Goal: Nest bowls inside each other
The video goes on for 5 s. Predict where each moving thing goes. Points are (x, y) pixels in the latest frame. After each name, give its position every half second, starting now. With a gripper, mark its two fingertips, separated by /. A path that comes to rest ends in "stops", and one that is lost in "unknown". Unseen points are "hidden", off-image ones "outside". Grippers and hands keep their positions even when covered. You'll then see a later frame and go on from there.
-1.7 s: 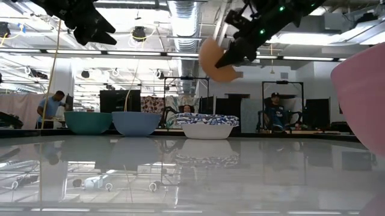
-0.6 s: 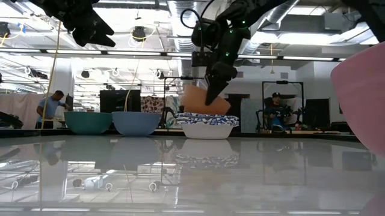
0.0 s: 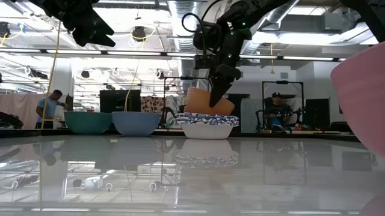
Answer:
orange bowl: (209, 105) (208, 102) (207, 99) (206, 97) (206, 103) (206, 108) (206, 111) (208, 115) stops
robot's left gripper: (115, 44)/(113, 34) (115, 44)/(113, 34) (115, 44)/(114, 34) (115, 44)/(114, 34) (115, 44)/(114, 35) (115, 45)/(114, 36) (115, 45)/(114, 37) (118, 61)/(118, 58) (128, 86)/(128, 88) (133, 110)/(136, 115) (130, 126)/(130, 127)
robot's right gripper: (211, 107)/(211, 107) (211, 102)/(211, 102) (214, 98)/(213, 98) (213, 98)/(213, 98) (219, 119)/(219, 119) (213, 110)/(212, 109) (214, 105)/(212, 105) (207, 84)/(206, 85) (211, 79)/(210, 80) (214, 79)/(213, 80) (215, 79)/(214, 81)

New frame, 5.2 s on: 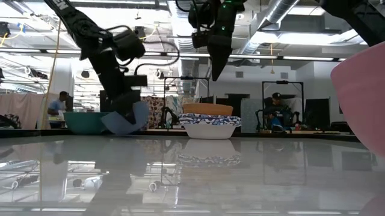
blue bowl: (126, 119) (145, 89) (153, 76) (159, 74) (164, 73) (169, 69) (173, 69) (178, 69) (192, 62) (204, 62) (209, 75)
robot's left gripper: (134, 122)/(134, 122) (146, 94)/(146, 94) (144, 84)/(144, 84) (151, 91)/(151, 91) (155, 95)/(155, 95) (161, 88)/(161, 88) (161, 88)/(161, 88) (167, 80)/(166, 83) (164, 49)/(161, 67) (127, 2)/(128, 4) outside
robot's right gripper: (216, 80)/(216, 82) (207, 77)/(211, 82) (194, 59)/(196, 67) (183, 52)/(189, 52) (176, 44)/(184, 43) (179, 54)/(187, 52) (185, 58)/(188, 58) (189, 59)/(189, 59) (203, 63)/(203, 63) (220, 55)/(221, 55) (220, 81)/(221, 81)

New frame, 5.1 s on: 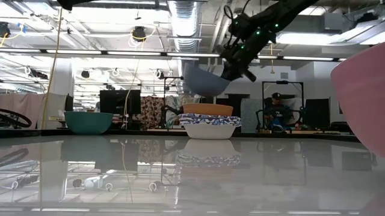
blue bowl: (206, 82) (208, 98) (209, 110) (208, 110) (206, 110) stops
teal bowl: (88, 122) (88, 122) (88, 122) (88, 122) (88, 122) (88, 122) (88, 122) (88, 122) (94, 122) (116, 108) (146, 67)
robot's left gripper: outside outside (103, 6)/outside (110, 30)/(114, 28) (108, 65)/(113, 69) (107, 93)/(112, 96) (98, 104)/(104, 109) (95, 122)/(99, 126) (98, 126)/(98, 126) (112, 116)/(112, 116) (138, 77)/(138, 77)
robot's right gripper: (219, 85)/(219, 85) (219, 103)/(219, 103) (220, 105)/(225, 108) (215, 100)/(222, 105) (215, 98)/(221, 103) (212, 97)/(218, 102) (213, 98)/(218, 102) (214, 98)/(219, 103) (216, 80)/(222, 86) (217, 62)/(221, 69) (205, 49)/(207, 57)

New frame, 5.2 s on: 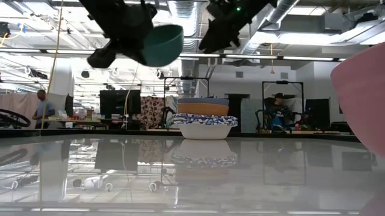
teal bowl: (156, 46) (161, 32) (171, 25) (191, 27) (202, 34) (211, 53) (214, 67) (206, 80) (207, 94) (208, 98) (209, 97)
robot's left gripper: (147, 63)/(147, 63) (148, 49)/(148, 49) (164, 40)/(164, 40) (178, 44)/(178, 44) (184, 44)/(183, 45) (183, 10)/(180, 24) outside outside outside (111, 5)/outside (108, 13)/(105, 7)
robot's right gripper: (199, 48)/(204, 52) outside/(193, 2) outside (194, 21)/(202, 23) (209, 39)/(211, 40) (216, 61)/(218, 61) (220, 73)/(221, 74) (208, 90)/(209, 91) (211, 98)/(216, 103) (207, 93)/(216, 99) (205, 86)/(213, 93)

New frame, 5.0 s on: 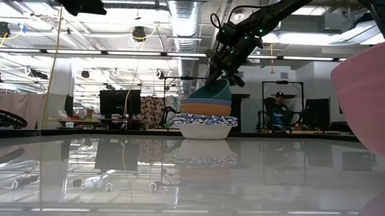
robot's left gripper: (108, 13)/(105, 7) (107, 14)/(105, 8) (107, 14)/(105, 8) (106, 13)/(102, 4) (100, 27)/(95, 18) (42, 65)/(24, 53) outside outside outside outside (118, 21)/(118, 21)
robot's right gripper: (205, 86)/(213, 93) (205, 88)/(212, 94) (210, 70)/(217, 76) (219, 85)/(223, 88) (214, 85)/(217, 88) (210, 81)/(213, 85) (210, 81)/(213, 85) (209, 81)/(213, 85) (208, 80)/(211, 84) (206, 78)/(209, 82) (201, 75)/(205, 77)

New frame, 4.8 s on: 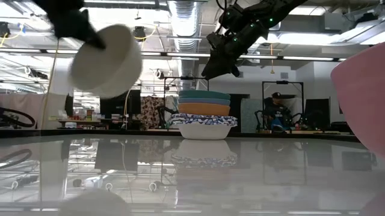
cream bowl: (106, 62) (131, 43) (173, 24) (193, 14) (186, 12) (185, 34) (184, 36) (183, 38) (185, 40) (189, 44) (192, 52)
robot's left gripper: (105, 49)/(105, 49) (118, 29)/(118, 29) (157, 27)/(157, 27) (183, 24)/(183, 24) (168, 17)/(168, 17) (173, 36)/(173, 36) (166, 36)/(166, 36) (166, 37)/(166, 37) (170, 36)/(170, 36) (172, 36)/(173, 36) (169, 39)/(178, 41)
robot's right gripper: (201, 74)/(205, 78) (196, 64)/(200, 65) (201, 48)/(206, 48) (253, 31)/(259, 30) (240, 20)/(247, 17) (215, 24)/(221, 23) (196, 6)/(202, 6) (195, 27)/(200, 25) (201, 31)/(206, 28) (208, 32)/(209, 32) (209, 45)/(210, 45)

